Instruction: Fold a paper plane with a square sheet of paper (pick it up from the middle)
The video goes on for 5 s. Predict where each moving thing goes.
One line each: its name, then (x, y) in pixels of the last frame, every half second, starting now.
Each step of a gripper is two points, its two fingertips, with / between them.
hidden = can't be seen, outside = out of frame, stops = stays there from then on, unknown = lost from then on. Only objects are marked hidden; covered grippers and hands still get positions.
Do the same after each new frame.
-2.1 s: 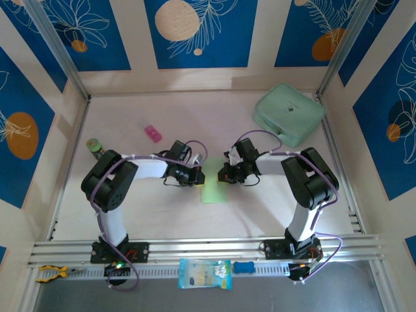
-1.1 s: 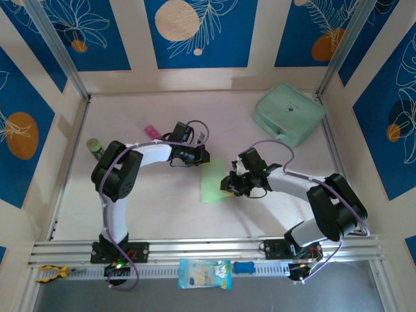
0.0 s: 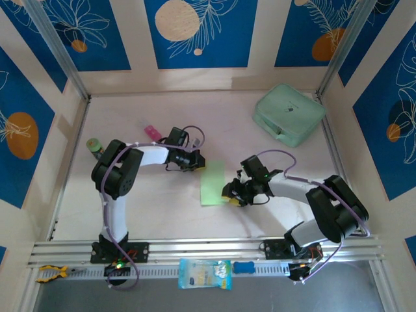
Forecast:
robot's right gripper: (223, 197)/(230, 201) (224, 197)/(230, 201) (223, 197)/(230, 202) (222, 200)/(229, 204) (219, 197)/(225, 201) (220, 197)/(227, 202) (220, 199)/(227, 204) (213, 195)/(221, 199) (216, 195)/(223, 199) stops

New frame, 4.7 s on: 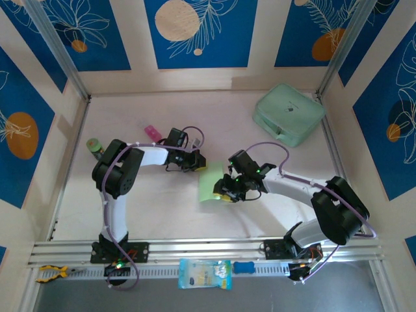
robot's left gripper: (206, 167)/(207, 167) (206, 167)/(206, 167) (206, 167)/(206, 167) (206, 167)/(206, 167) (206, 167)/(206, 167) (206, 167)/(206, 167) (206, 167)/(207, 167) (206, 167)/(208, 166) (204, 190)/(204, 190) stops
robot's right gripper: (216, 193)/(222, 197) (217, 194)/(223, 197) (216, 194)/(223, 198) (216, 195)/(224, 199) (218, 199)/(226, 204) (216, 199)/(224, 204) (213, 194)/(221, 198) (218, 198)/(225, 203) (211, 203)/(218, 208) (210, 204)/(217, 210) (218, 202)/(225, 209)

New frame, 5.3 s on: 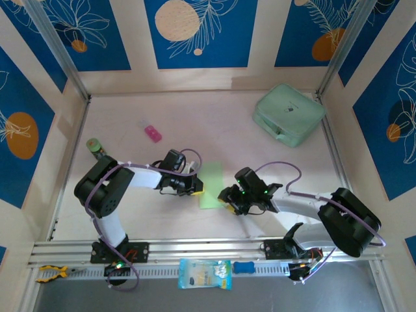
light green sheet of paper: (211, 186) (211, 186) (211, 186) (211, 186) (212, 184) (213, 181) (214, 179) (215, 177) stops
robot's left gripper: (204, 191)/(204, 191) (204, 191)/(204, 191) (204, 192)/(204, 191) (204, 191)/(204, 191) (204, 191)/(205, 191) (203, 190)/(207, 189) (200, 181)/(209, 182) (208, 189)/(218, 195) (214, 189)/(224, 201) (215, 188)/(222, 197) (217, 191)/(220, 194)
robot's right gripper: (221, 199)/(228, 206) (220, 200)/(227, 206) (219, 199)/(225, 204) (216, 194)/(223, 200) (215, 190)/(220, 195) (216, 186)/(218, 188) (221, 182)/(221, 183) (221, 179)/(222, 180) stops

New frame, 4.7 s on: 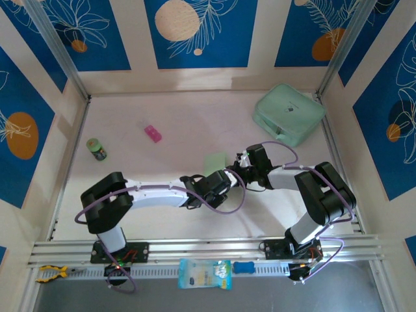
robot's left gripper: (216, 189)/(221, 196) (218, 192)/(218, 192) (213, 187)/(213, 187) (215, 186)/(216, 187) (214, 187)/(217, 189) (215, 184)/(218, 186) (216, 185)/(217, 185) stops
robot's right gripper: (220, 176)/(221, 178) (221, 176)/(223, 178) (228, 177)/(232, 181) (221, 187)/(222, 188) (220, 186)/(221, 187) (220, 185)/(221, 186) (221, 186)/(222, 187) (223, 194)/(224, 194) (226, 191)/(227, 192) (227, 186)/(230, 188) (234, 186)/(238, 187)

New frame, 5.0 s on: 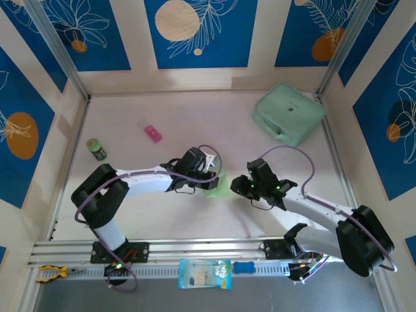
robot's left gripper: (217, 182)/(217, 182) (217, 182)/(217, 182) (216, 184)/(216, 184) (214, 186)/(214, 186) (214, 186)/(214, 186) (214, 186)/(214, 186) (209, 185)/(209, 185) (208, 183)/(208, 183) stops
robot's right gripper: (234, 186)/(238, 187) (230, 192)/(230, 192) (226, 191)/(226, 191) stops

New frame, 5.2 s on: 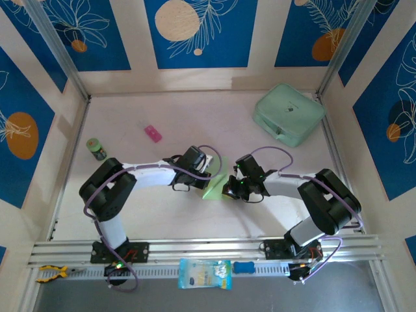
robot's right gripper: (224, 193)/(224, 193) (224, 193)/(225, 193) (225, 193)/(225, 193) (219, 180)/(219, 180) (214, 178)/(214, 178) (217, 182)/(217, 182) (222, 177)/(222, 178) (227, 174)/(227, 174) (227, 175)/(228, 175) (217, 180)/(217, 181) (217, 182)/(217, 182)

